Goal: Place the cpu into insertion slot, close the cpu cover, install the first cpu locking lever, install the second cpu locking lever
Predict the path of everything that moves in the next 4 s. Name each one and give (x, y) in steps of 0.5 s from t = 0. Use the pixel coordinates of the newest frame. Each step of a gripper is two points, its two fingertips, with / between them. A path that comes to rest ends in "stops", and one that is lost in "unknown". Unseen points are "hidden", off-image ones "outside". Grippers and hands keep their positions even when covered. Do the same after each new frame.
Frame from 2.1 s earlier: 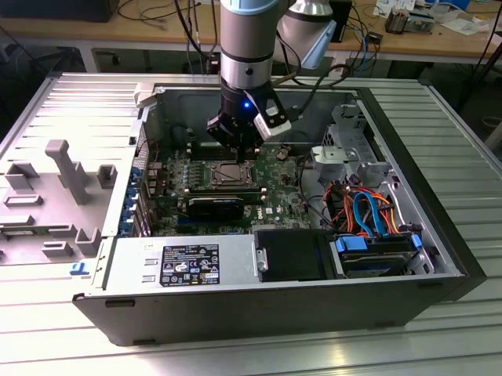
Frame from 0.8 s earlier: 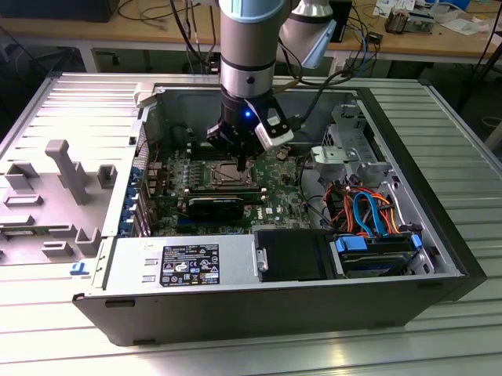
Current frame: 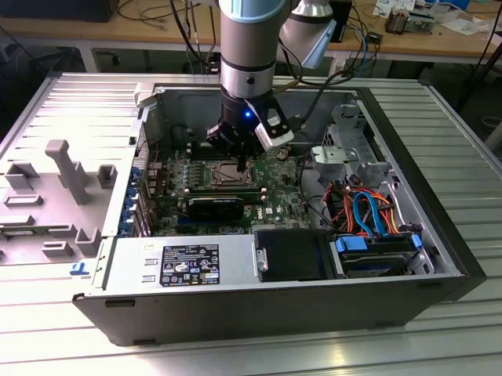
gripper: (241, 168)/(241, 168) (241, 168)/(241, 168) (241, 169)/(241, 169) (239, 171)/(239, 171) (234, 173)/(234, 173) (231, 176)/(231, 176) (226, 177)/(226, 177) stops

